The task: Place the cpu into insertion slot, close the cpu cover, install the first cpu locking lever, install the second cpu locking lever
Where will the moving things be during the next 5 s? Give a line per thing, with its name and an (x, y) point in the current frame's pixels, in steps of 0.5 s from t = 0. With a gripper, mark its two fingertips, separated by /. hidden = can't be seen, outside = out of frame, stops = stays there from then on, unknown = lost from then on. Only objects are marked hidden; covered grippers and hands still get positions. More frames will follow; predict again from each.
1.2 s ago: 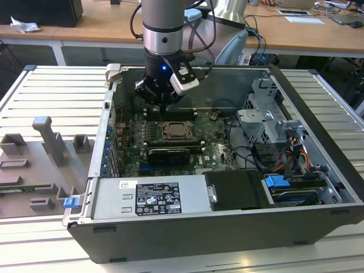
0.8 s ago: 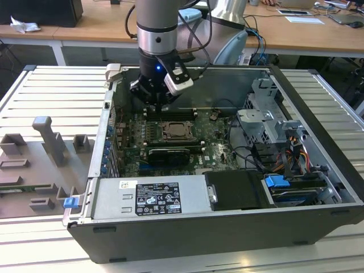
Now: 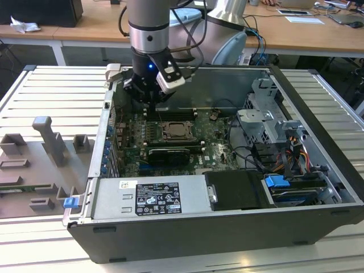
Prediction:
gripper: (153, 124)/(153, 124) (152, 123)/(152, 123) (150, 123)/(150, 123) (149, 121)/(149, 121) (147, 120)/(147, 120) (147, 118)/(147, 118) (151, 117)/(151, 117) (152, 116)/(152, 116) (153, 116)/(153, 116) (156, 115)/(156, 116) (160, 115)/(160, 116)

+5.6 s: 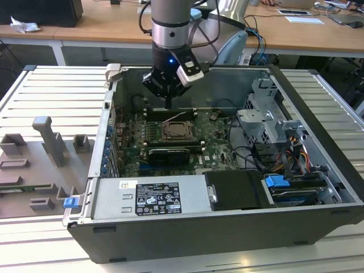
gripper: (169, 116)/(169, 116) (175, 114)/(175, 114) (175, 116)/(175, 116) (175, 117)/(175, 117) (175, 117)/(175, 117) (176, 118)/(175, 118) (177, 119)/(176, 119) stops

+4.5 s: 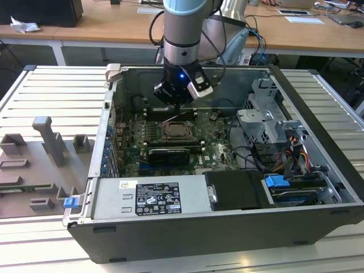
gripper: (178, 121)/(178, 121) (178, 121)/(178, 121) (180, 122)/(180, 122) (181, 123)/(181, 123) (182, 124)/(182, 124) (183, 127)/(183, 127) stops

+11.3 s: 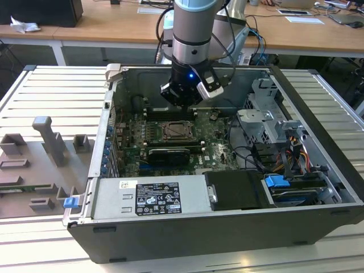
gripper: (185, 123)/(185, 123) (186, 124)/(185, 124) (186, 123)/(186, 123) (186, 125)/(186, 125) (186, 127)/(186, 127) (187, 130)/(187, 130) (188, 133)/(187, 133) (188, 135)/(188, 135) (188, 136)/(188, 136) stops

